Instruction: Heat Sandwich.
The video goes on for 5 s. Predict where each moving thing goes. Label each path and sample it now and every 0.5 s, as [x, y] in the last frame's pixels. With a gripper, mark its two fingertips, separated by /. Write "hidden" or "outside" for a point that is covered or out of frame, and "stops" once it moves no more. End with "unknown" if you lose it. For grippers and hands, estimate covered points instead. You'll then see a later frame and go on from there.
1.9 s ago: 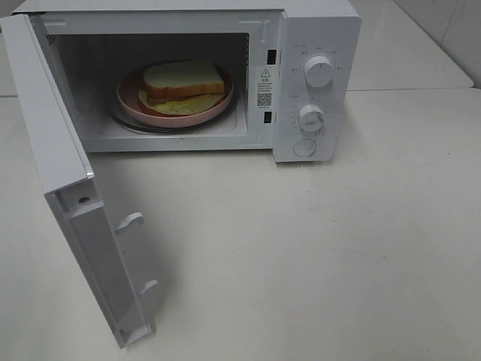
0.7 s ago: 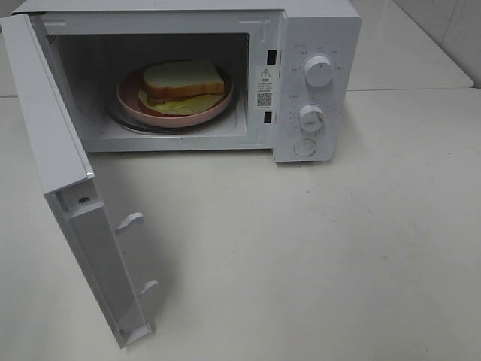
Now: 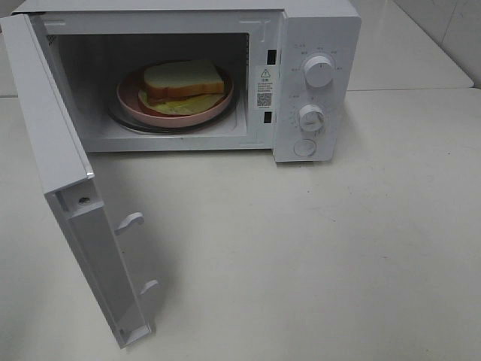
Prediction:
white microwave door: [69, 168] [69, 168] [69, 168] [69, 168] [81, 163] [132, 136] [154, 110] [155, 100] [156, 92] stops
left gripper: outside outside outside outside [32, 113]/[38, 162] [89, 100]/[104, 141] [142, 91]/[170, 126] [178, 78]/[213, 107] [211, 67]/[251, 93] [232, 67]/[271, 91] [235, 68]/[275, 93]

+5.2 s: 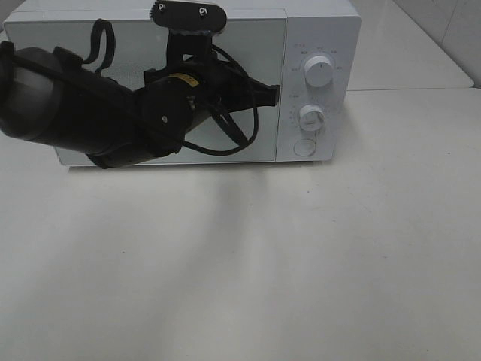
left gripper: [237, 69]/[277, 94] [258, 84]/[300, 113] [256, 103]/[288, 131] [238, 124]/[253, 148] [109, 109]/[137, 145] [20, 111]/[50, 154] outside outside outside outside outside

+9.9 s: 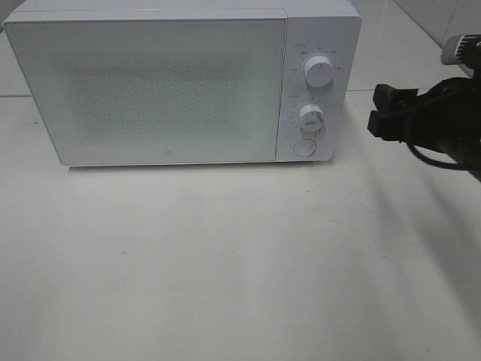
right gripper: [378, 92]/[413, 96] [336, 114]/[371, 122] [307, 114]/[345, 118] [289, 117]/[331, 119] [283, 117]/[328, 118] [289, 117]/[328, 118] [297, 118]/[324, 119] [299, 117]/[323, 120] [303, 110]/[320, 126] [307, 106]/[315, 131] [312, 105]/[310, 131]

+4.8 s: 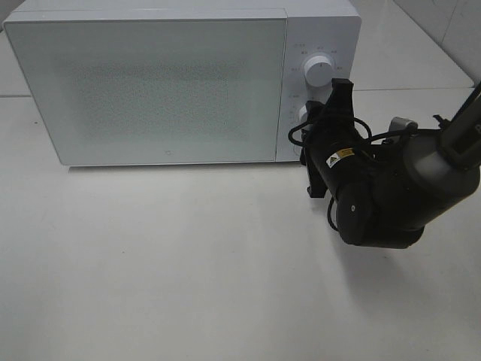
right gripper: [311, 105]/[310, 131] [313, 105]/[309, 131] [313, 105]/[308, 131] [313, 96]/[298, 147] [301, 91]/[295, 153] [270, 123]/[284, 177] [292, 128]/[277, 162] [382, 165]/[367, 190] outside outside outside

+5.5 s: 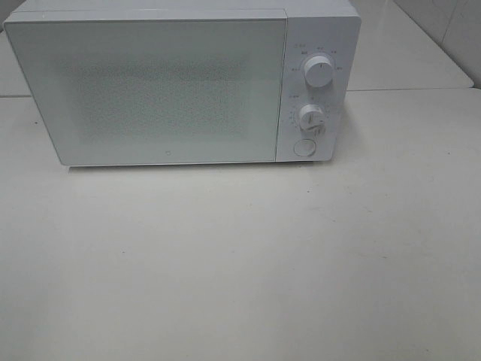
right gripper: outside outside outside outside outside [464, 50]/[479, 47] [437, 69]/[466, 65] [391, 101]/[425, 102] [345, 133]/[374, 138] [324, 149]/[351, 155] [322, 152]/[349, 157]

